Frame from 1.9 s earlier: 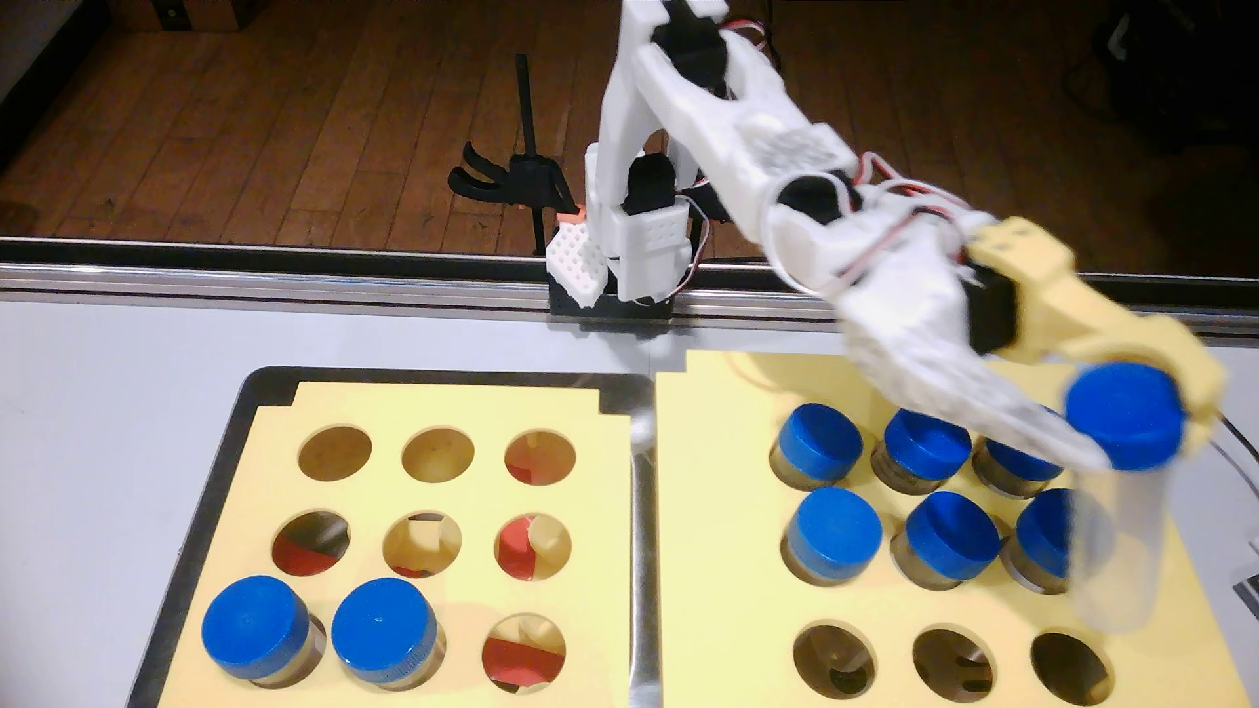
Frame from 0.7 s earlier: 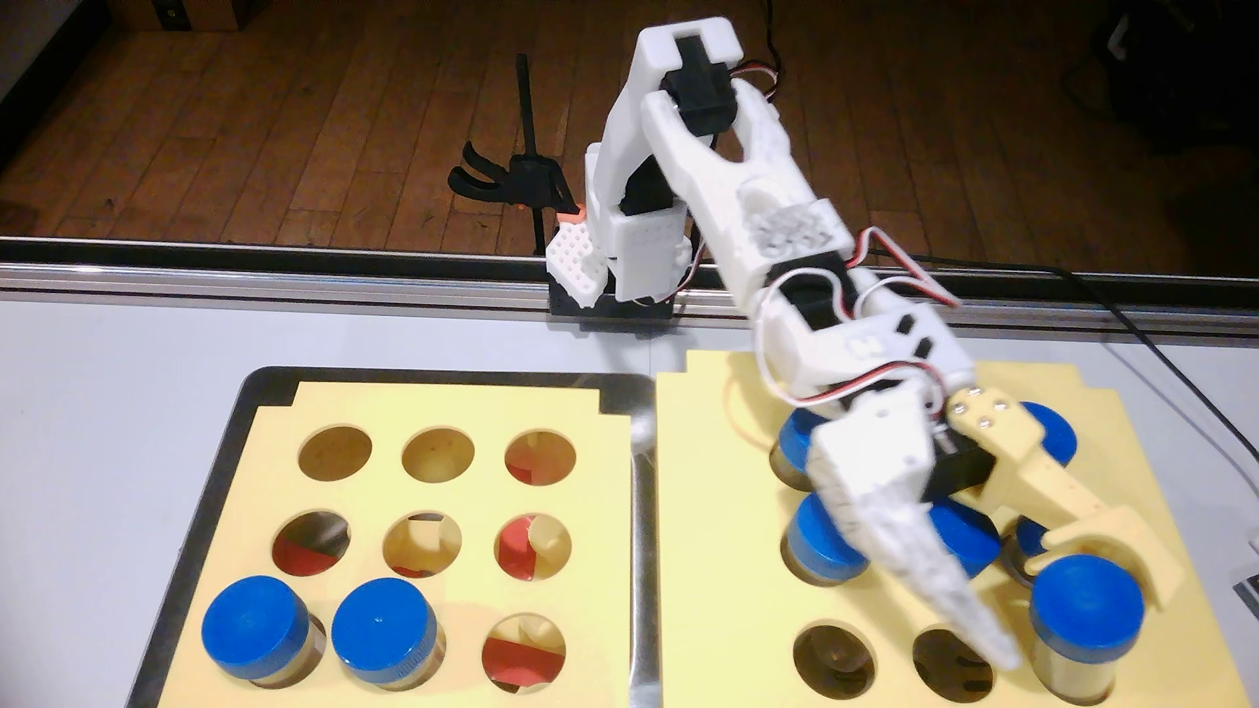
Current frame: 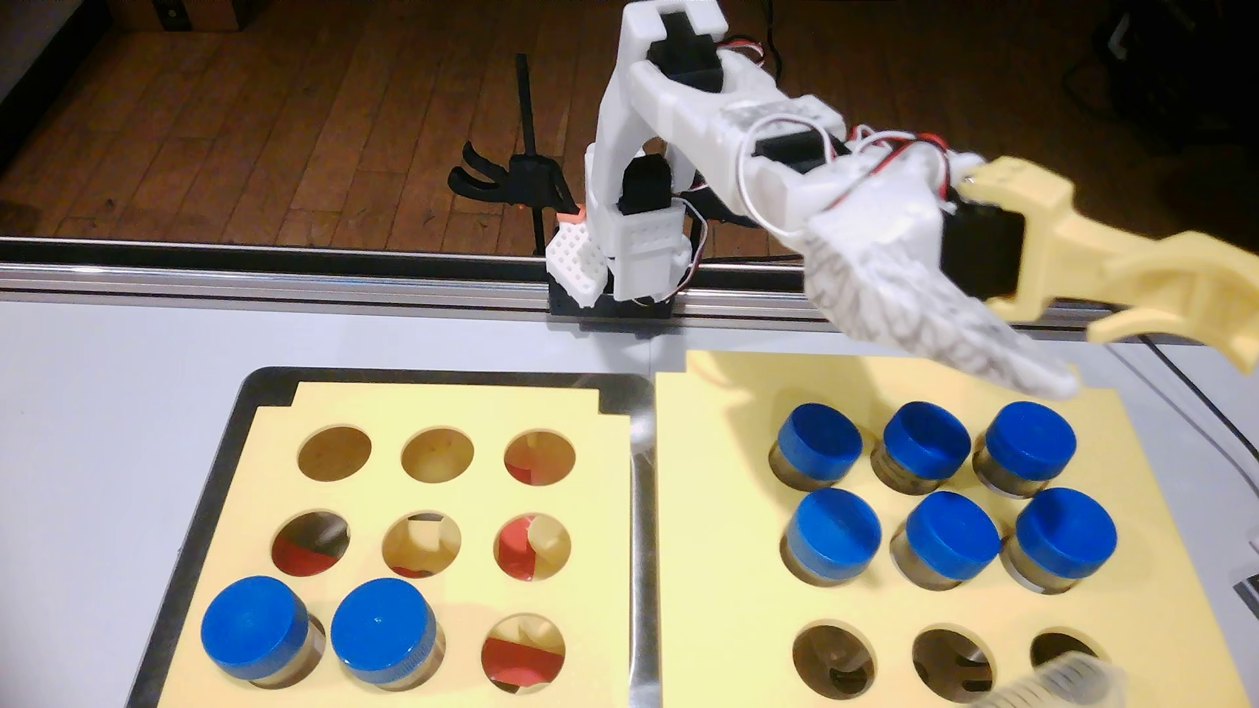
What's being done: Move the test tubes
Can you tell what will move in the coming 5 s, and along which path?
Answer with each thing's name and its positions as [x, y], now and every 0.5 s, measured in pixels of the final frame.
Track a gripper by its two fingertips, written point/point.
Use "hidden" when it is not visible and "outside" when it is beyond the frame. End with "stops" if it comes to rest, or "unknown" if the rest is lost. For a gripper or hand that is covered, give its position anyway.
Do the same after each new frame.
clear test tube with blue cap: [391, 639] [391, 639] [391, 639] [391, 639] [390, 633] [374, 499] [733, 409] [942, 528] [976, 617] [975, 652] [974, 659]
white and yellow gripper: [1074, 387]/[1247, 366] [655, 454]/[815, 473] [363, 526]/[525, 572] [335, 591]/[463, 634] [322, 634]/[398, 666] [313, 438]/[390, 458] [690, 333]/[800, 345] [913, 489]/[1012, 495] [956, 629]/[1042, 622] [831, 642]/[994, 634] [448, 508]/[611, 551]

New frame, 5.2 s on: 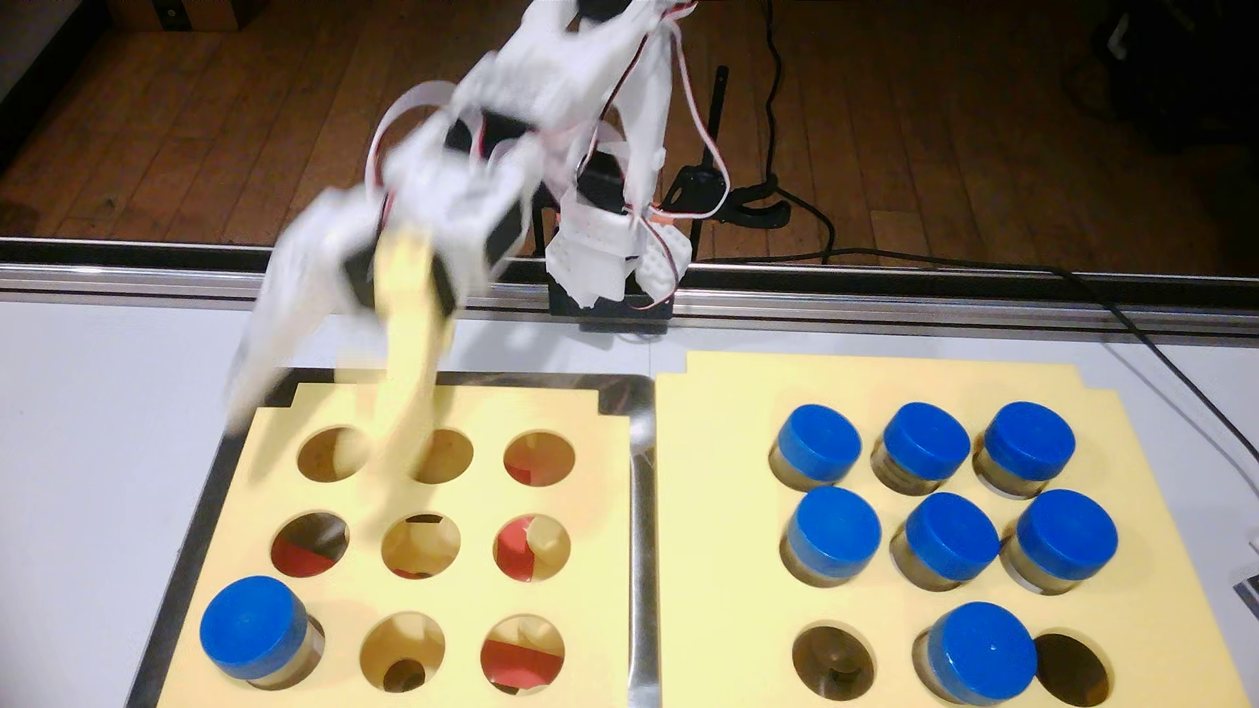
clear test tube with blue cap: [266, 637] [266, 637] [255, 624] [371, 494] [706, 342] [849, 546] [849, 625] [848, 649] stops
white and yellow gripper: [234, 427]/[380, 501] [191, 573]/[287, 647] [190, 596]/[241, 662] [298, 438]/[369, 500] [643, 284]/[756, 310] [803, 534]/[910, 545] [791, 612]/[942, 610] [651, 319]/[766, 314] [521, 81]/[558, 85] [531, 262]/[551, 265] [551, 366]/[572, 358]

